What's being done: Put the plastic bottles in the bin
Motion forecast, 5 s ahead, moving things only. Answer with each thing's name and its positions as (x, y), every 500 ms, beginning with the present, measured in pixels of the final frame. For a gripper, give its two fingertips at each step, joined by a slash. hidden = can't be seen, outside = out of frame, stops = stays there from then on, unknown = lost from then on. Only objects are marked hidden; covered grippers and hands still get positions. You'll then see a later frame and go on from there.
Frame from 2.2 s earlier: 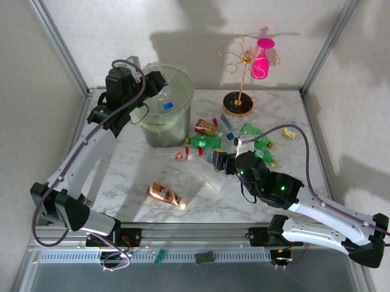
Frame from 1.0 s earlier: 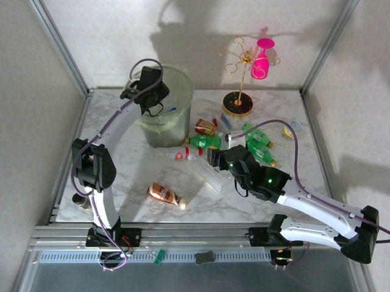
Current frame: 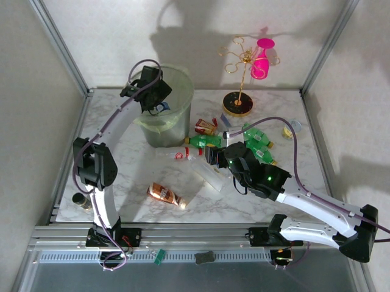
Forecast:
green bottle with yellow cap: (256, 134) (256, 134) (256, 134) hidden hidden hidden (258, 136) (264, 135) (268, 131) (271, 124) (262, 121)
robot's left gripper: (154, 103)/(165, 90) (149, 106)/(160, 93) (147, 101)/(161, 89) (163, 116)/(177, 114) (169, 132)/(182, 132) stops
robot's right gripper: (210, 145)/(229, 142) (211, 144)/(231, 141) (212, 139)/(231, 136) (228, 139)/(247, 142) (239, 130)/(261, 133) (244, 128)/(264, 129) (251, 127)/(270, 130) (258, 129)/(275, 133) (262, 131)/(274, 135) (267, 122)/(278, 126) (268, 114)/(277, 120)

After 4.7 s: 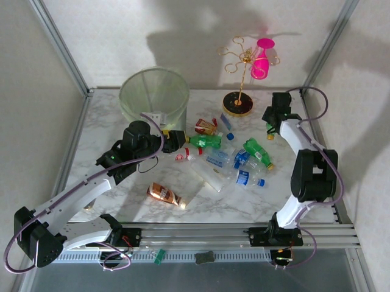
green bottle with yellow cap: (272, 122) (254, 120) (236, 119) (226, 118) (209, 115) (206, 115) (206, 116) (199, 107) (172, 85) (145, 73) hidden
robot's left gripper: (171, 131)/(184, 132) (174, 130)/(186, 130) (191, 137)/(202, 139) (196, 129)/(206, 133) (200, 132)/(208, 140) (207, 136)/(213, 141) (208, 137)/(211, 140) (203, 133)/(207, 135) (178, 101)/(183, 101) (156, 87)/(161, 82) (153, 100)/(159, 96)
robot's right gripper: (270, 115)/(281, 120) (257, 111)/(267, 116) (231, 111)/(238, 113) (224, 116)/(228, 116) (204, 112)/(206, 112) (203, 113)/(205, 113) (203, 113)/(205, 113) (205, 113)/(213, 111) (218, 114)/(233, 112) (222, 114)/(238, 113) (223, 117)/(240, 116)

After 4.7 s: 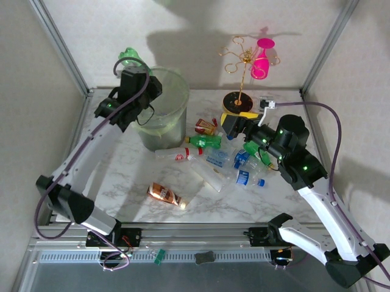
green bottle with yellow cap: (137, 70) hidden hidden hidden (164, 107) stops
robot's left gripper: (150, 87)/(156, 83) (154, 102)/(160, 97) (160, 108)/(167, 102) (160, 108)/(172, 99) (150, 98)/(162, 91) (150, 112)/(163, 109) (141, 120)/(155, 116) (102, 122)/(115, 113) (78, 129)/(88, 118) (79, 130)/(90, 119) (96, 122)/(109, 114)
robot's right gripper: (223, 115)/(240, 114) (223, 117)/(240, 117) (222, 117)/(240, 117) (223, 117)/(241, 117) (227, 126)/(246, 129) (223, 144)/(242, 145) (208, 162)/(225, 157) (171, 190)/(184, 174) (152, 200)/(162, 182) (154, 198)/(161, 185) (148, 174)/(156, 162)

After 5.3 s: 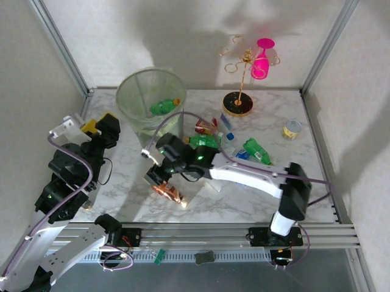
brown coffee bottle: (168, 192) (169, 192) (167, 190) (176, 156) (183, 144) (188, 142) (194, 139) (193, 130) (193, 121) (163, 83) (157, 83)
robot's left gripper: (96, 119)/(110, 111) (92, 119)/(106, 111) (92, 119)/(106, 111) (110, 113)/(125, 110) (171, 120)/(184, 124) (191, 130)/(195, 137) (197, 136)/(200, 143) (201, 136)/(204, 141) (195, 117)/(201, 122) (160, 83)/(170, 81) (152, 81)/(163, 78)
robot's right gripper: (147, 176)/(155, 164) (155, 191)/(165, 177) (155, 188)/(161, 180) (162, 141)/(170, 135) (188, 118)/(194, 115) (191, 119)/(194, 116) (191, 121)/(194, 118) (195, 123)/(197, 119) (203, 118)/(215, 113) (214, 122)/(229, 117) (215, 126)/(231, 123)

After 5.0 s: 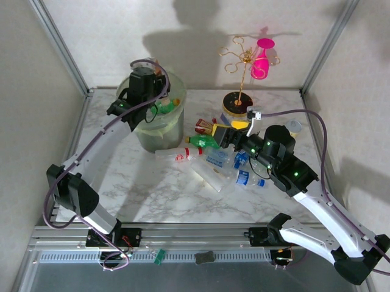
brown coffee bottle: (157, 83) (157, 94) (158, 100) (165, 104) stops
robot's left gripper: (152, 81)/(164, 78) (154, 95)/(165, 93) (152, 101)/(165, 97) (148, 98)/(163, 92) (157, 91)/(171, 87) (163, 117)/(178, 118) (173, 128)/(186, 130) (173, 129)/(186, 132) stops
robot's right gripper: (215, 126)/(231, 123) (212, 126)/(229, 123) (214, 127)/(231, 123) (217, 124)/(235, 121) (224, 123)/(244, 123) (233, 139)/(253, 142) (244, 144)/(263, 150) (250, 140)/(271, 146) (248, 141)/(267, 146) (245, 141)/(264, 147) (250, 142)/(269, 148)

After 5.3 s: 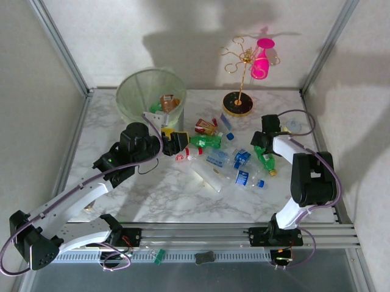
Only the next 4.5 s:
green bottle with yellow cap: (264, 158) (268, 160) (268, 157) (267, 154) (265, 154) (266, 153) (269, 147) (259, 128) (235, 131) (225, 139)
robot's left gripper: (175, 130)/(188, 134) (175, 130)/(188, 134) (176, 131)/(189, 134) (176, 131)/(189, 135) (177, 132)/(189, 135) (177, 132)/(189, 135) (177, 132)/(190, 135) (185, 136)/(200, 142) (201, 133)/(215, 138) (217, 136)/(229, 145)
robot's right gripper: (259, 142)/(277, 149) (266, 141)/(285, 150) (260, 147)/(278, 152) (263, 143)/(275, 147) (257, 145)/(272, 148) (259, 145)/(270, 146) (263, 133)/(275, 135) (253, 106)/(264, 111) (229, 108)/(235, 111) (219, 116)/(223, 117)

